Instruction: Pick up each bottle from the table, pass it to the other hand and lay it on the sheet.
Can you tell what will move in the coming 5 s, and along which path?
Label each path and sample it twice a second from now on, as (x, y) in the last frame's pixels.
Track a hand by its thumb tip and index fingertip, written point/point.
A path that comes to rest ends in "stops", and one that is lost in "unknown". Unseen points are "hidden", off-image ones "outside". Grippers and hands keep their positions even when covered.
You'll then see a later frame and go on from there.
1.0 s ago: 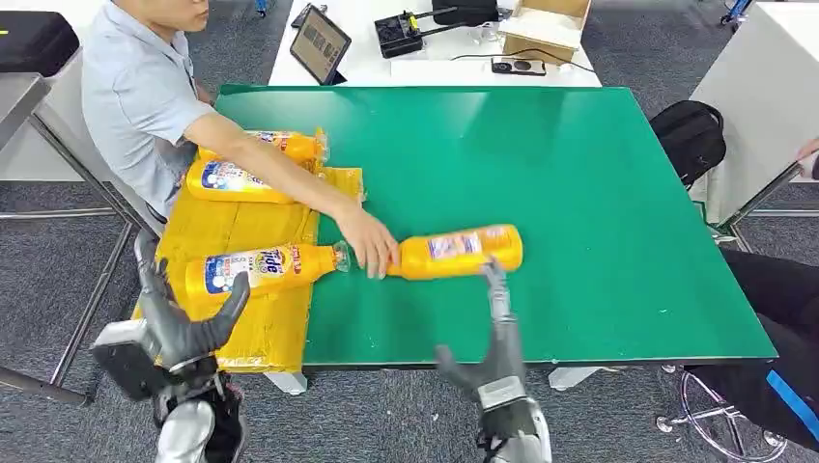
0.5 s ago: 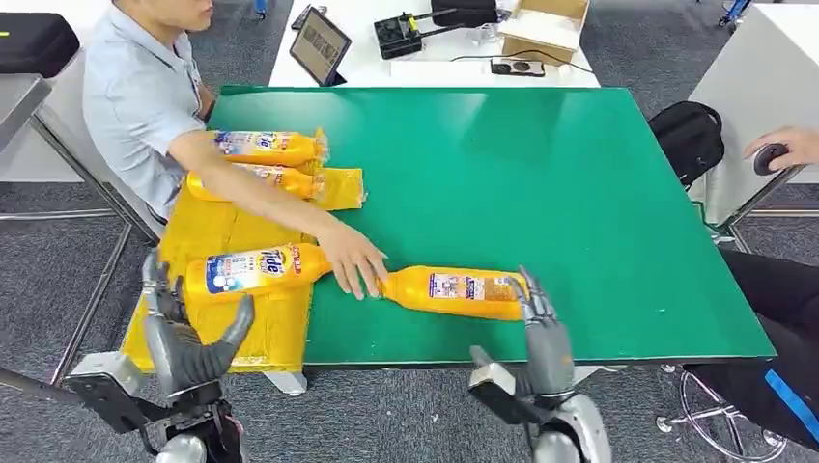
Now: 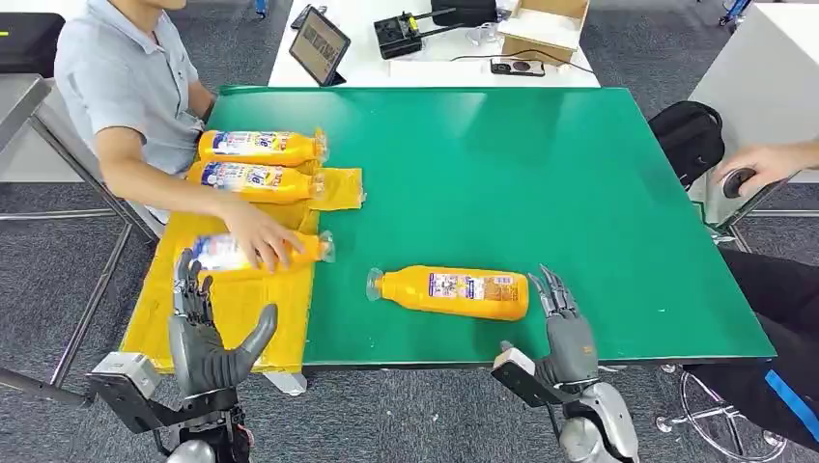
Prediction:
orange detergent bottle: (452, 292) (452, 292) (437, 278) (433, 271) (433, 266) (433, 261) (424, 258) (413, 255) (408, 255) (401, 235) (361, 225)
orange detergent bottle: (253, 253) (235, 215) stops
left robot hand: (271, 307)/(187, 252) (285, 303)/(206, 244) (330, 310)/(272, 244) (338, 310)/(287, 245) (338, 310)/(290, 247) (337, 310)/(293, 248) (332, 309)/(288, 248) (327, 308)/(283, 248) (325, 308)/(280, 248) (322, 311)/(282, 252) (344, 333)/(311, 266)
right robot hand: (503, 344)/(531, 274) (504, 329)/(527, 263) (469, 299)/(480, 239) (456, 289)/(463, 234) (447, 285)/(454, 235) (439, 281)/(445, 235) (433, 282)/(436, 236) (427, 283)/(427, 236) (425, 284)/(424, 237) (418, 275)/(421, 225) (385, 270)/(392, 215)
human hand on the left: (299, 238)/(305, 252) (275, 203)/(282, 217) (212, 266)/(206, 279) (195, 279)/(186, 292) (189, 280)/(181, 292) (183, 281)/(175, 293) (179, 281)/(176, 293) stops
human hand on the right: (740, 192)/(717, 175) (731, 215)/(701, 202) (731, 232)/(698, 222) (732, 235)/(701, 227) (733, 235)/(704, 227) (734, 235)/(708, 228) (756, 220)/(730, 222) (784, 200)/(757, 215) (810, 208)/(790, 217) (809, 219)/(793, 220) (814, 243)/(799, 239)

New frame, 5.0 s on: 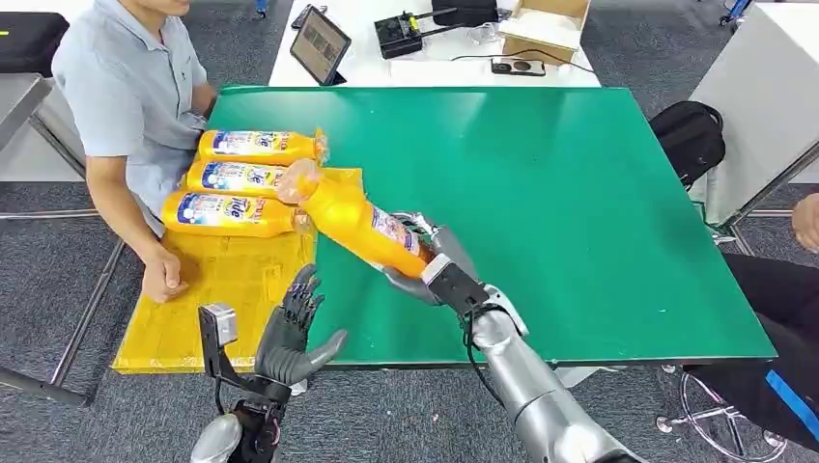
orange detergent bottle: (361, 225) (339, 245) (311, 264) (293, 266) (288, 265) (288, 263) (296, 257) (290, 228) (280, 201) (265, 218) (249, 247)
left robot hand: (344, 333)/(311, 266) (336, 315)/(295, 250) (325, 294)/(271, 246) (342, 304)/(289, 250) (340, 301)/(289, 250) (334, 292)/(283, 246) (337, 285)/(279, 239) (319, 255)/(263, 217) (296, 232)/(254, 182) (282, 243)/(250, 194) (270, 261)/(247, 220)
right robot hand: (385, 270)/(392, 215) (369, 290)/(371, 230) (348, 310)/(343, 248) (336, 322)/(328, 251) (331, 323)/(322, 250) (324, 328)/(316, 247) (321, 338)/(318, 238) (327, 330)/(320, 227) (341, 336)/(313, 222) (327, 354)/(309, 234) (306, 375)/(307, 251)
human hand on the left: (175, 281)/(178, 292) (176, 281)/(179, 292) (178, 281)/(181, 291) (178, 281)/(183, 290) (177, 281)/(181, 291) (166, 283)/(172, 292) (141, 288)/(153, 293) (131, 296)/(144, 296) (124, 300)/(139, 298) stops

